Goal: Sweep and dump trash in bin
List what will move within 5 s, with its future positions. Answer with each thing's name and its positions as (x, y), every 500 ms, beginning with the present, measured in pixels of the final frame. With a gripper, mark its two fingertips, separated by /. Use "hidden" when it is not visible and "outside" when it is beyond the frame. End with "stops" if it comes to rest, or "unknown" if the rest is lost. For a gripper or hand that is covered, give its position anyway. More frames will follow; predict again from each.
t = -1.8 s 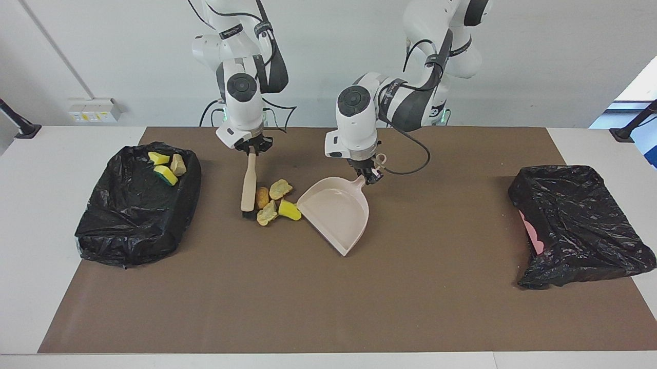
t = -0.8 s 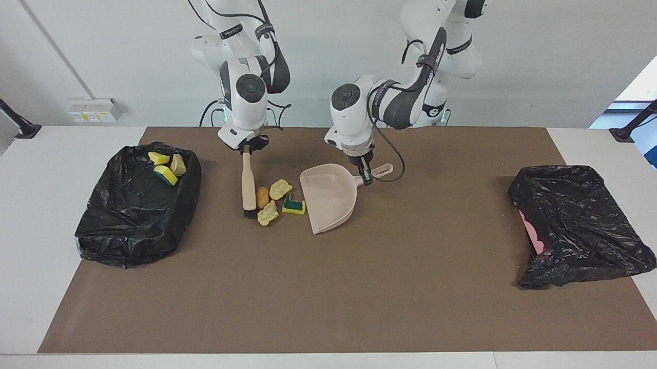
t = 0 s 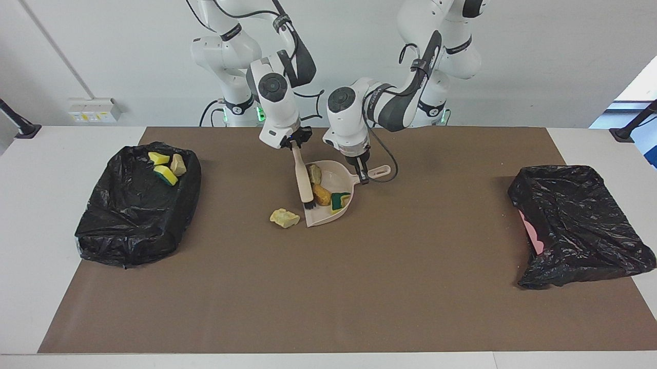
beige hand brush: (302, 175) (276, 181) (266, 205) (289, 200) (306, 185) (295, 184) (290, 180) (275, 160) (285, 155) (310, 151) (316, 155)
beige dustpan: (330, 190) (329, 191) (328, 194) (328, 195) (329, 195) (331, 199) (331, 199) (334, 201) (365, 199) (451, 192) (541, 180)
yellow and green sponge: (340, 201) (340, 202) (341, 204) (342, 204) (344, 205) (343, 208) (343, 209) (347, 212) (377, 211) (466, 205) (559, 192)
orange-brown nugget: (321, 195) (320, 196) (322, 199) (323, 201) (330, 198) (327, 201) (325, 202) (330, 203) (360, 201) (446, 193) (538, 181)
pale round food piece: (315, 174) (310, 178) (308, 181) (308, 182) (318, 178) (317, 182) (318, 182) (325, 182) (353, 181) (433, 171) (516, 160)
small croissant-like piece: (284, 217) (286, 217) (286, 217) (306, 209) (320, 195) (314, 204) (311, 202) (315, 203) (344, 201) (430, 194) (522, 184)
robot's left gripper: (362, 176)/(364, 183) (361, 175)/(364, 182) (361, 175)/(364, 182) (361, 175)/(364, 182) (361, 176)/(364, 182) (362, 180)/(366, 187) (363, 183)/(367, 190) (369, 186)/(372, 193) (427, 183)/(431, 191) (510, 172)/(516, 181) (585, 155)/(594, 163)
robot's right gripper: (292, 148)/(299, 146) (259, 153)/(267, 152) (244, 182)/(251, 180) (284, 165)/(292, 163) (294, 155)/(301, 153) (281, 154)/(288, 152) (277, 148)/(284, 146) (272, 127)/(281, 128) (294, 122)/(302, 122) (310, 125)/(317, 125) (315, 131)/(322, 131)

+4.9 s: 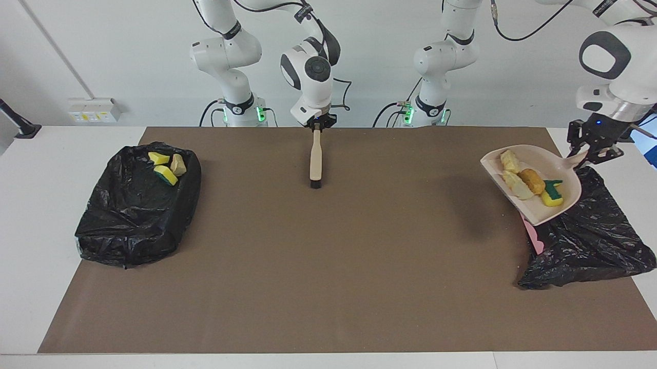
beige dustpan: (535, 180) (589, 174) (627, 177) (632, 173) (637, 169) (645, 161) (622, 160) (563, 174) (485, 192) (412, 210) (368, 228)
yellow and green sponge: (552, 193) (609, 185) (645, 187) (635, 188) (632, 185) (589, 202) stops
orange-brown nugget: (532, 181) (585, 174) (619, 180) (577, 191) (541, 179) (537, 180) (537, 180) hidden (537, 180) stops
pale round food piece: (510, 161) (558, 157) (590, 162) (595, 158) (559, 182) (552, 185) (552, 186) hidden (552, 186) stops
small croissant-like piece: (516, 184) (570, 181) (565, 207) stops
robot's left gripper: (577, 157)/(586, 165) (651, 146)/outside outside outside outside outside outside (574, 138)/(586, 145) (472, 154)/(484, 158) (394, 175)/(405, 176) (354, 190)/(364, 190)
robot's right gripper: (314, 131)/(321, 131) (311, 131)/(326, 131) (303, 141)/(328, 142) (291, 151)/(319, 152) (280, 152)/(310, 154) (207, 151)/(240, 153) (146, 122)/(184, 123) (134, 115)/(172, 115) (139, 115)/(176, 115) (143, 114)/(180, 114) (144, 111)/(181, 112)

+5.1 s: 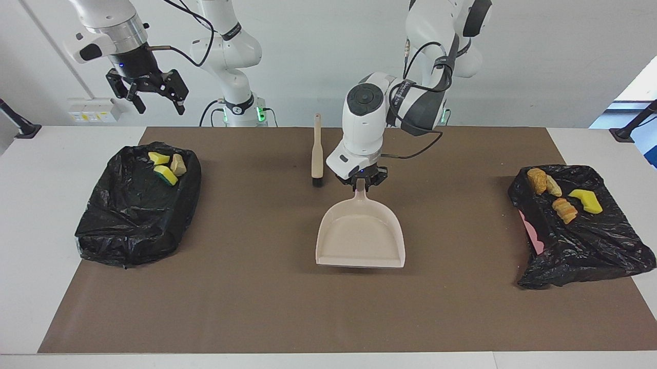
beige dustpan: (360, 232) (342, 247) (334, 246) (323, 244) stops
robot's left gripper: (350, 192)/(360, 192) (335, 205)/(345, 205) (322, 206)/(332, 206) (321, 205)/(331, 205) (318, 204)/(333, 204) (319, 191)/(349, 191) (367, 158)/(400, 160) (433, 135)/(470, 138) (476, 106)/(514, 109) (497, 97)/(535, 100) (505, 99)/(544, 103)

